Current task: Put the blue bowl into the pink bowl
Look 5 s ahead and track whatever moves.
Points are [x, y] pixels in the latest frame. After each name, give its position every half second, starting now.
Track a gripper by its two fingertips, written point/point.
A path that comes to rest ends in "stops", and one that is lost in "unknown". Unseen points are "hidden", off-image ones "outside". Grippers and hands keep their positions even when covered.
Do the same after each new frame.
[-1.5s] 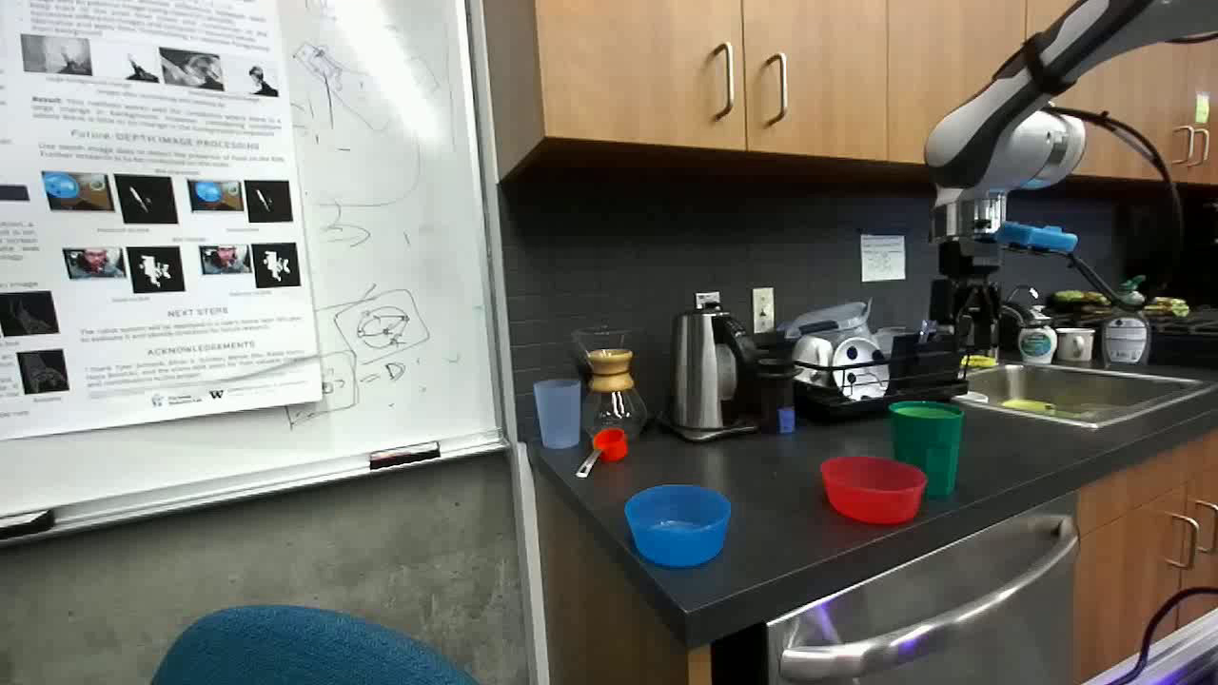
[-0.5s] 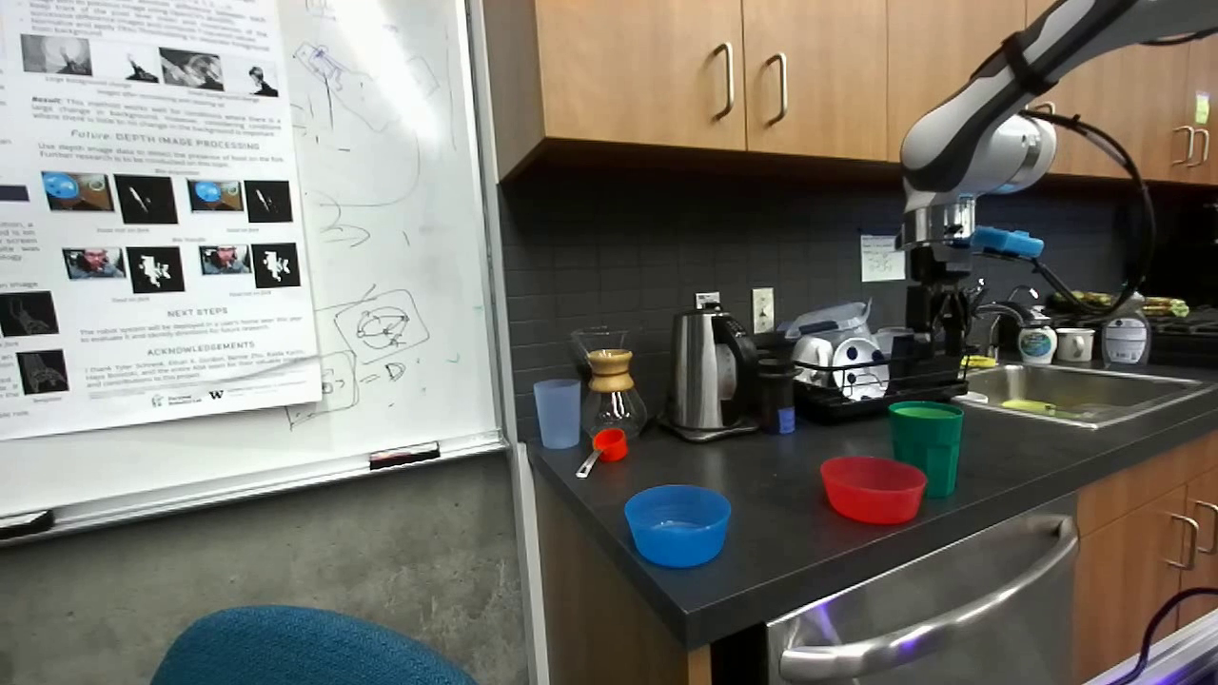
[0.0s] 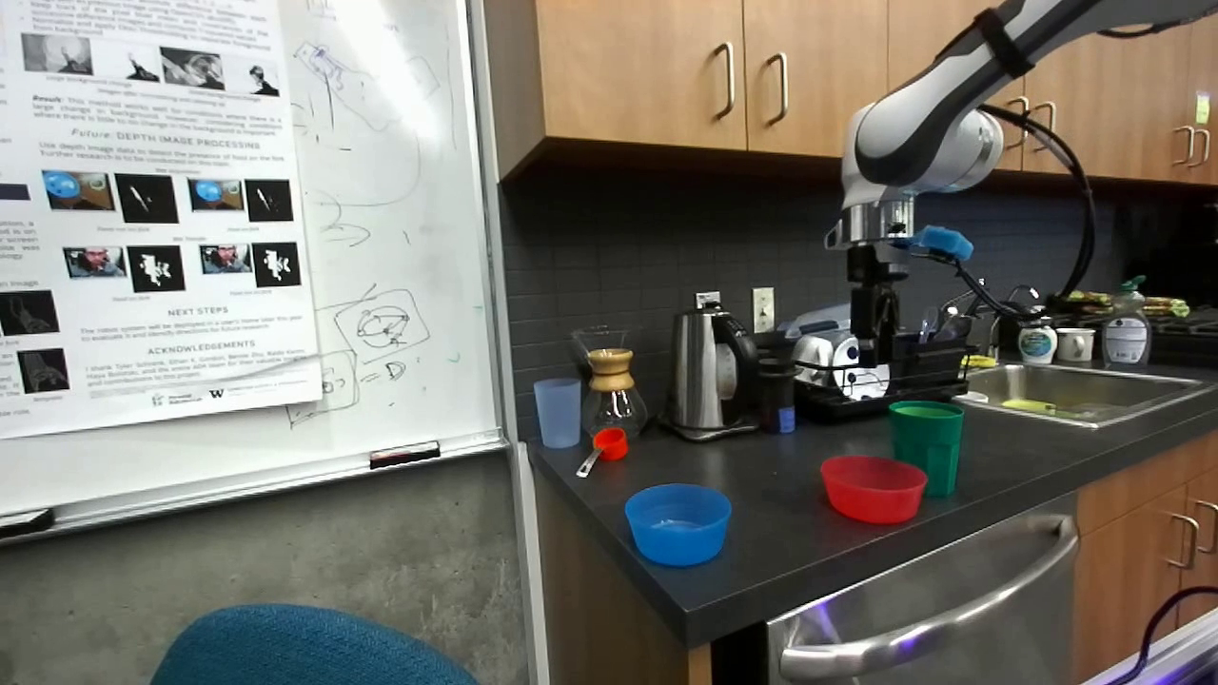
blue bowl: [678, 523] [678, 523] [678, 523] [678, 523] [678, 523] [678, 523] [674, 527] [698, 518] [754, 495] [822, 473] [857, 445]
gripper: [886, 362]/[870, 368] [827, 382]/[815, 392] [799, 422]/[779, 435] [767, 467]/[738, 482] [743, 481]/[705, 495] [731, 515]/[699, 528] [711, 527]/[704, 531] [726, 510]/[724, 511] [781, 490]/[779, 491] [849, 465]/[847, 466] [879, 438]/[877, 439]

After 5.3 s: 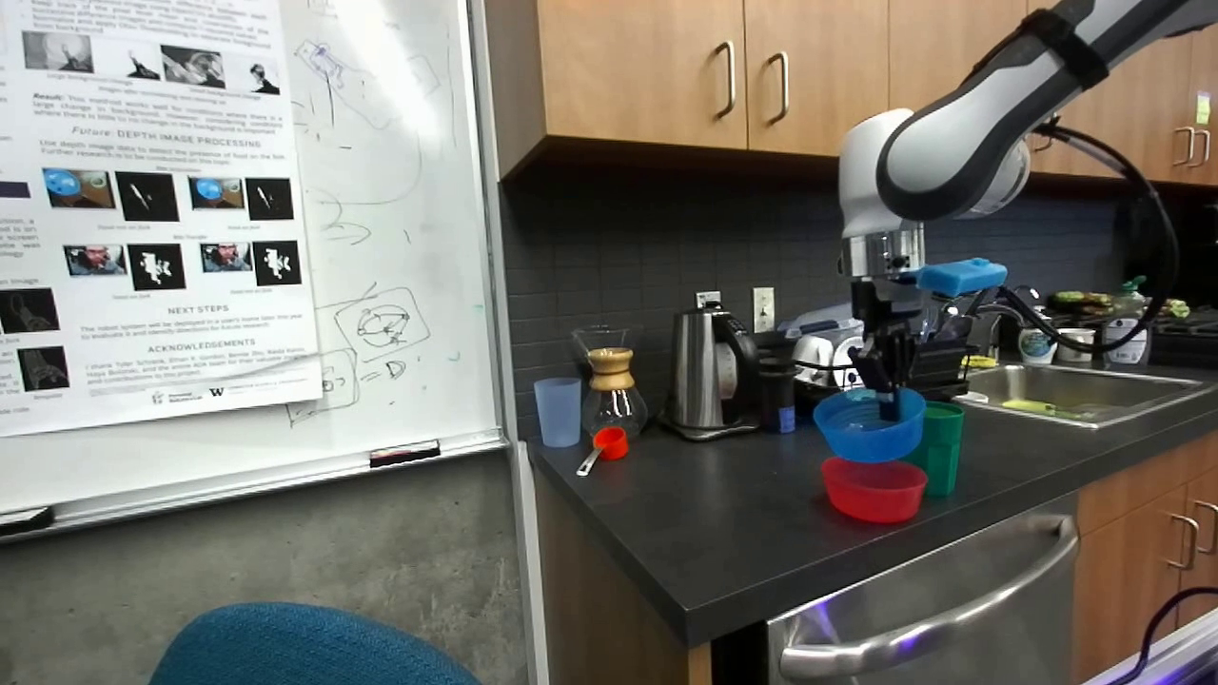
blue bowl: [870, 424] [867, 433] [864, 442] [861, 453] [854, 470] [847, 477] [847, 479] stops
pink bowl: [874, 489] [874, 489] [874, 489] [871, 489] [857, 492] [847, 495] stops
gripper: [892, 420]/[890, 420] [900, 419]/[899, 420] [896, 428]/[894, 429] [880, 447]/[879, 448] [874, 462]/[873, 463] [864, 464]/[857, 470] [864, 459]/[841, 474] [857, 447]/[828, 466] [851, 437]/[824, 458] [849, 441]/[825, 463] [853, 453]/[830, 476]

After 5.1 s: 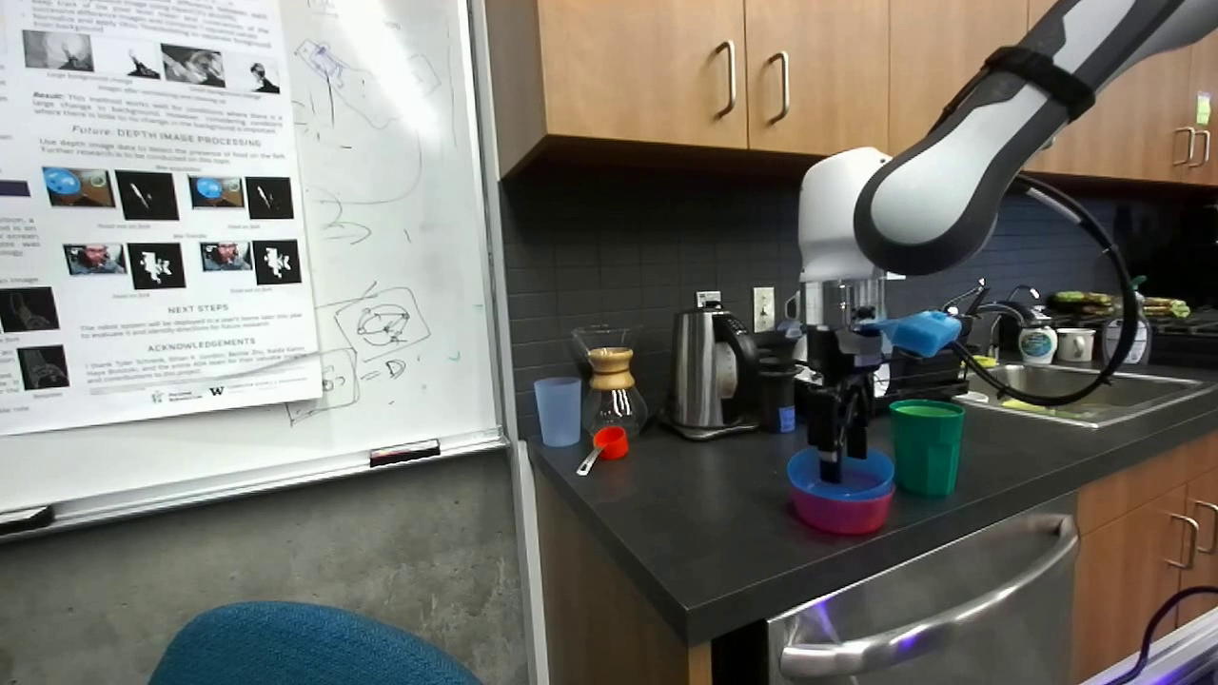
gripper: [854, 459]/[831, 481] [848, 482]/[838, 492] [839, 481]/[839, 481] [838, 474]/[838, 474] [838, 475]/[837, 475] [842, 482]/[841, 482] [844, 484]/[844, 484] [842, 493]/[842, 493] [834, 492]/[834, 493] [838, 479]/[838, 479] [845, 452]/[844, 452]

